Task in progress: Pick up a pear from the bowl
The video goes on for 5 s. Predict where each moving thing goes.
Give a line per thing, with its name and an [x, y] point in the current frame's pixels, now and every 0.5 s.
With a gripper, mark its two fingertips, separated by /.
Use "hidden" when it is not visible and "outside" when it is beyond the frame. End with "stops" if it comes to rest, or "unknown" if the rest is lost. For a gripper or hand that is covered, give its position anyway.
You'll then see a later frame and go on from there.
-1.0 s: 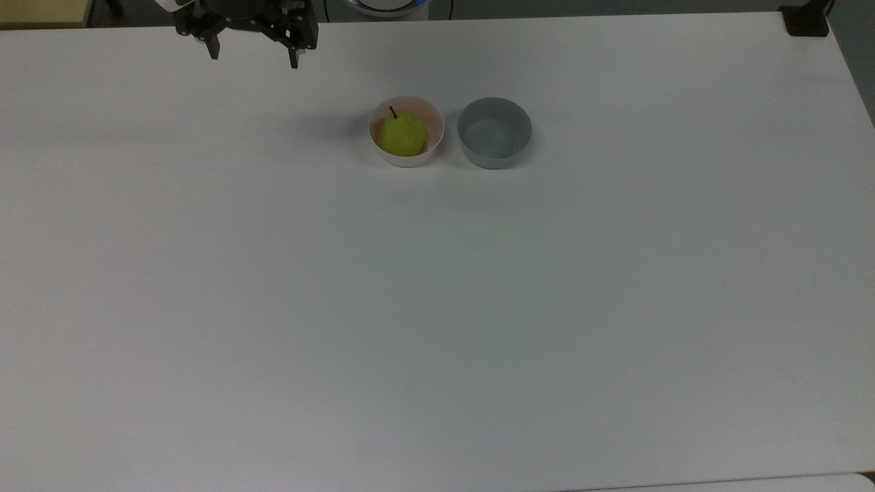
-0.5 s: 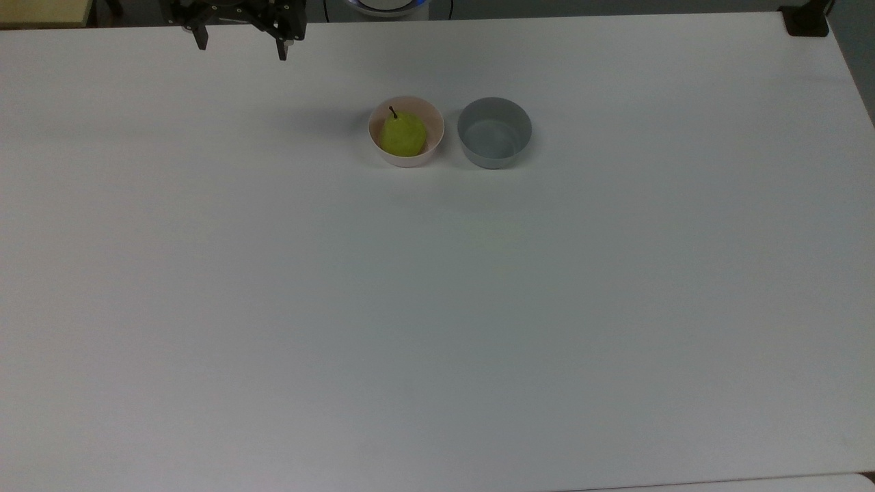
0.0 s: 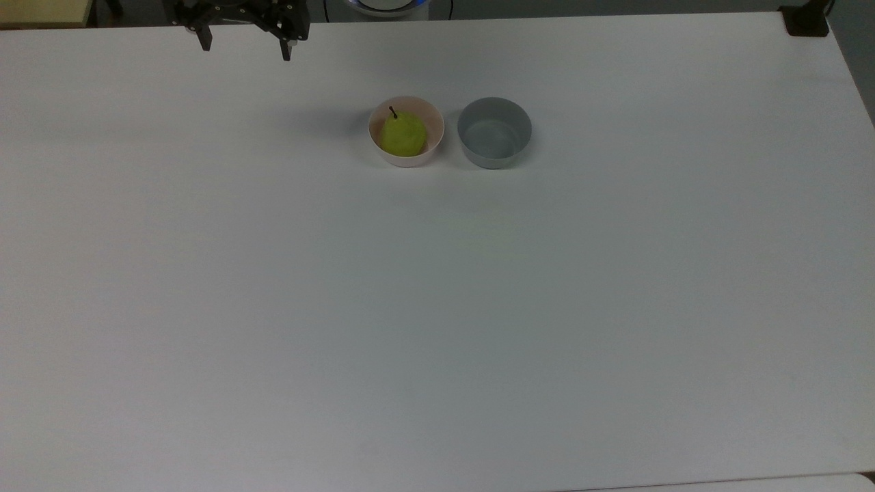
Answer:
green pear: [403, 134] [403, 134] [403, 134] [403, 134] [403, 134] [403, 134] [403, 134] [403, 134] [405, 129] [393, 114] [343, 107]
gripper: [213, 45]/[284, 54] [283, 61]/[355, 61] [351, 71]/[419, 63] [371, 111]/[427, 96] [384, 131]/[433, 114] [383, 130]/[422, 111] [387, 128]/[416, 113] [387, 128]/[415, 113] [388, 121]/[415, 107] [397, 95]/[425, 79] [344, 91]/[375, 77]

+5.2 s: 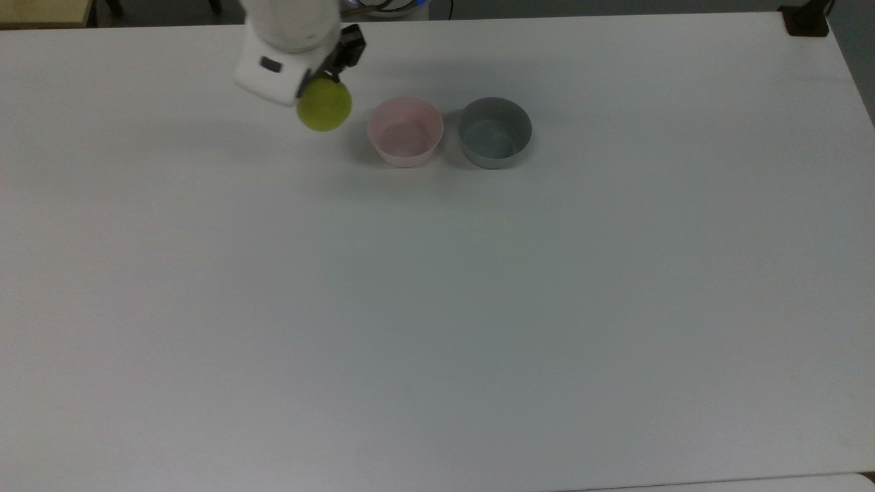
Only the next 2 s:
green pear: [324, 104] [287, 160] [283, 186] stops
gripper: [299, 89]/[332, 76] [265, 145]/[296, 135] [251, 171]/[297, 158] [216, 136]/[283, 130] [221, 42]/[293, 50]

